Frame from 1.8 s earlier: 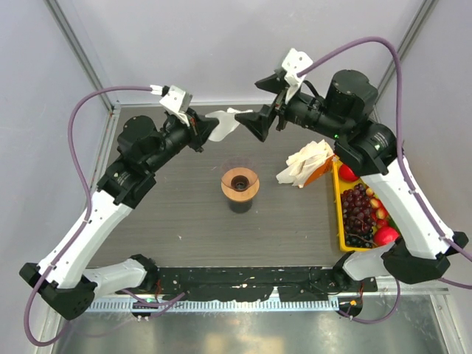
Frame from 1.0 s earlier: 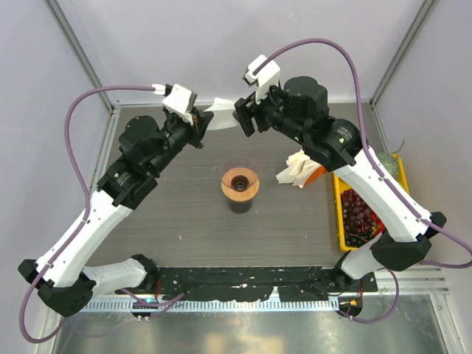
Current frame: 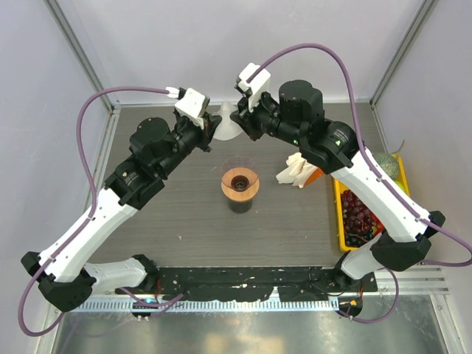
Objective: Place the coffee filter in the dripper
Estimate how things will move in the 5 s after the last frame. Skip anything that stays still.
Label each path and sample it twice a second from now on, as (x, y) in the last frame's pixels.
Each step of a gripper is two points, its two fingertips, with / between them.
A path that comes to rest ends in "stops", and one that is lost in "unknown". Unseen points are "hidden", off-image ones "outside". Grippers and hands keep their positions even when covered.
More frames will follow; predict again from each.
white paper coffee filter: (227, 123) (229, 118) (226, 147) (227, 161) (231, 161) (229, 152) (229, 163) (229, 160) (225, 178) (227, 180) (226, 184)
robot's left gripper: (220, 116)/(221, 116) (220, 115)/(220, 115) (223, 137)/(223, 137) (228, 154)/(228, 154) (229, 151)/(229, 151) (227, 136)/(230, 151) (235, 140)/(239, 159) (241, 148)/(241, 152) (236, 162)/(236, 162) (239, 167)/(239, 167) (241, 168)/(241, 169)
robot's right gripper: (232, 116)/(232, 115) (228, 130)/(246, 105) (262, 156)/(266, 121) (249, 168)/(249, 144) (251, 156)/(251, 151) (251, 150)/(251, 149) (249, 152)/(249, 152) (248, 156)/(248, 156) (254, 185)/(253, 154) (245, 180)/(243, 161) (245, 174)/(245, 172)

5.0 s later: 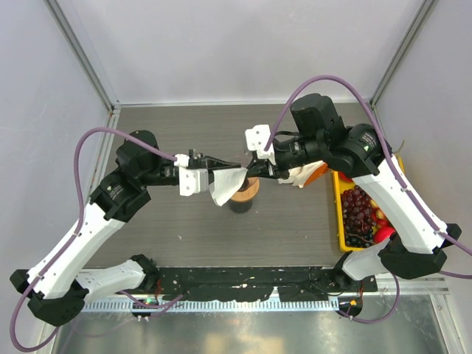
white paper coffee filter: (226, 184) (228, 183) (229, 184) (231, 181) (234, 177) (238, 181) (242, 178) (240, 174) (238, 170) (236, 169) (240, 143)
robot's left gripper: (241, 168)/(241, 169) (242, 164)/(242, 172) (241, 170)/(241, 170) (244, 168)/(244, 168) (238, 156)/(240, 175) (236, 168)/(236, 169) (242, 164)/(242, 164) (232, 138)/(237, 164) (232, 146)/(232, 182) (247, 159)/(248, 161) (223, 121)/(230, 146)
robot's right gripper: (245, 174)/(245, 172) (247, 175)/(247, 175) (249, 190)/(245, 164) (243, 184)/(241, 169) (246, 177)/(246, 176) (248, 185)/(248, 180) (251, 192)/(247, 165) (247, 179)/(247, 176) (244, 176)/(244, 175) (241, 177)/(241, 176) (243, 162)/(243, 162)

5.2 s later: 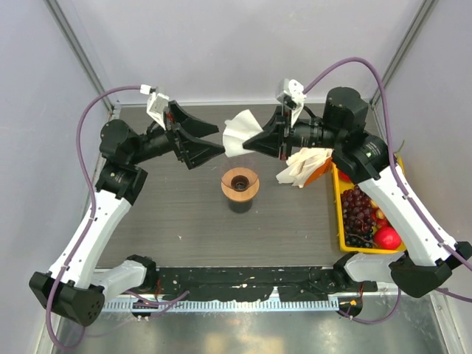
white paper coffee filter: (241, 134) (238, 121) (237, 119) (238, 130) (241, 145) (240, 149) (241, 152) (241, 153) (241, 153) (242, 144) (240, 146)
robot's left gripper: (218, 128)/(224, 146) (239, 133)/(239, 145) (239, 142)/(239, 142) (231, 139)/(231, 157) (198, 135)/(204, 158) (214, 138)/(219, 160) (222, 150)/(223, 161) (231, 155)/(231, 165) (240, 163)/(240, 165) (239, 150)/(239, 151) (245, 152)/(245, 153)
robot's right gripper: (243, 145)/(244, 145) (236, 134)/(236, 133) (238, 132)/(238, 130) (246, 133)/(246, 133) (251, 146)/(251, 146) (250, 151)/(250, 150) (251, 153)/(251, 153) (249, 156)/(249, 155) (249, 161)/(248, 155) (256, 158)/(264, 123) (245, 166)/(247, 139)

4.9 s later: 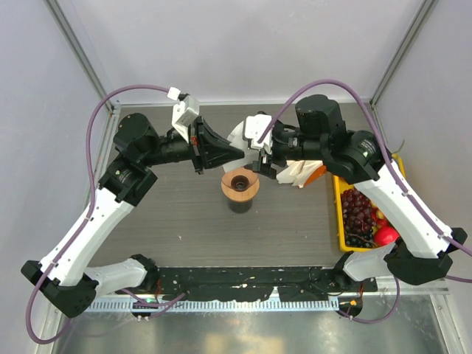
robot's left gripper: (244, 152)/(244, 152) (246, 153)/(246, 158) (244, 148)/(244, 148) (245, 144)/(245, 144) (249, 143)/(249, 143) (248, 151)/(248, 151) (248, 152)/(248, 153) (251, 146)/(251, 157) (210, 128)/(217, 160) (238, 150)/(238, 181) (241, 163)/(241, 164)
robot's right gripper: (245, 166)/(248, 136) (244, 163)/(244, 147) (245, 167)/(248, 137) (250, 161)/(255, 126) (246, 156)/(248, 137) (246, 163)/(248, 136) (246, 162)/(248, 142) (245, 158)/(245, 151) (249, 157)/(249, 156) (243, 162)/(243, 161) (243, 163)/(243, 157)

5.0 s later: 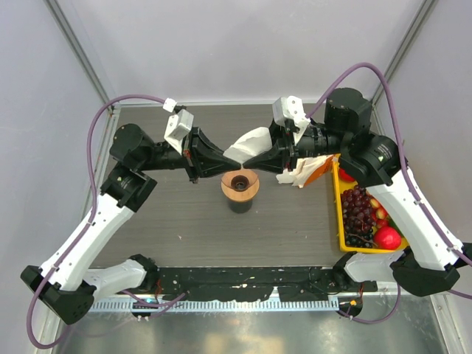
white paper coffee filter: (249, 146) (246, 147) (248, 150) (246, 157) (244, 161) (242, 164) (240, 161) (242, 156) (247, 136) (246, 138) (246, 144)
robot's left gripper: (240, 163)/(240, 163) (237, 147)/(237, 173) (215, 138)/(221, 169) (236, 141)/(237, 168) (241, 155)/(241, 173) (237, 167)/(237, 183) (236, 176)/(237, 184) (237, 174)/(237, 174) (242, 147)/(242, 147) (246, 151)/(246, 151) (249, 152)/(249, 152)
robot's right gripper: (244, 164)/(244, 155) (256, 155)/(256, 155) (258, 159)/(258, 158) (255, 168)/(255, 167) (252, 171)/(252, 170) (252, 172)/(252, 172) (250, 173)/(250, 172) (255, 170)/(256, 141) (258, 160)/(264, 122) (248, 159)/(252, 123) (249, 162)/(251, 133)

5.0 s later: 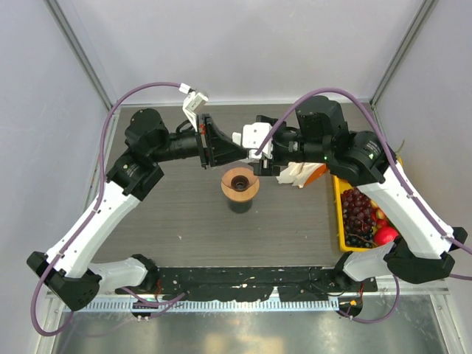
white paper coffee filter: (246, 145) (246, 147) (245, 148) (243, 149) (242, 149) (241, 149) (242, 145) (241, 144) (234, 151) (223, 153) (228, 157)
robot's left gripper: (249, 152)/(249, 152) (251, 155)/(252, 155) (248, 152)/(248, 152) (247, 151)/(247, 151) (243, 151)/(243, 151) (242, 146)/(244, 159) (239, 150)/(240, 159) (241, 149)/(241, 150) (226, 164)/(226, 164) (216, 163)/(216, 163) (218, 159)/(218, 160)
robot's right gripper: (249, 162)/(250, 134) (246, 162)/(247, 140) (247, 161)/(248, 145) (248, 170)/(250, 143) (257, 161)/(257, 150) (255, 161)/(255, 158) (252, 167)/(252, 163) (261, 161)/(264, 140) (273, 146)/(285, 119) (248, 133)/(266, 105) (233, 151)/(241, 115)

